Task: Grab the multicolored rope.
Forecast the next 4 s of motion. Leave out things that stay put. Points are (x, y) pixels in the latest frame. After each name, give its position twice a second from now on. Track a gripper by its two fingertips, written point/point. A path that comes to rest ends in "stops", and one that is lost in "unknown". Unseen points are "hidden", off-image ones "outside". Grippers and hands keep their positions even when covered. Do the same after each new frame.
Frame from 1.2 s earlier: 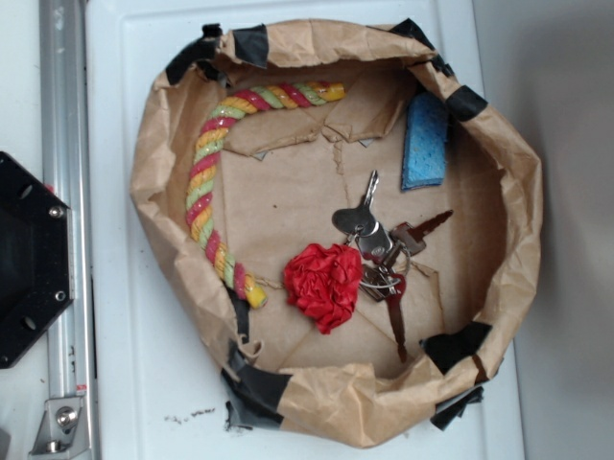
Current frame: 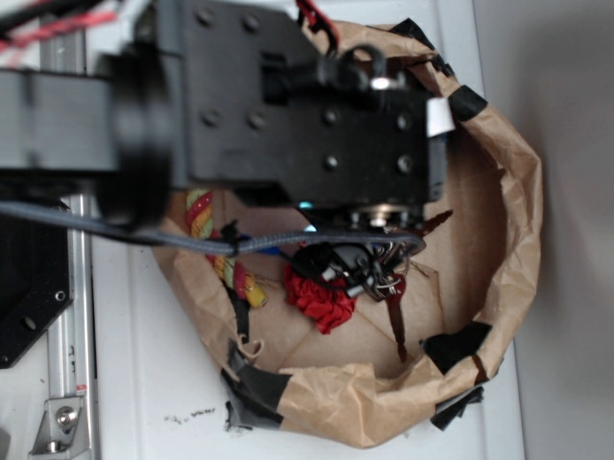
multicolored rope: (230, 171) (230, 171) (236, 171) (235, 171) (234, 171) (236, 171) (237, 181) (236, 205) (245, 236)
crumpled red paper: (320, 285) (310, 269) (308, 251) (295, 246) (292, 245) (294, 241) (294, 241) (291, 245) (290, 248)
black robot gripper: (357, 278)/(328, 177) (315, 254)/(288, 157) (307, 231)/(275, 137) (283, 227)/(255, 133) (287, 220)/(264, 126) (301, 209)/(282, 116) (297, 202)/(287, 123) (266, 200)/(274, 154) (256, 219)/(275, 189)

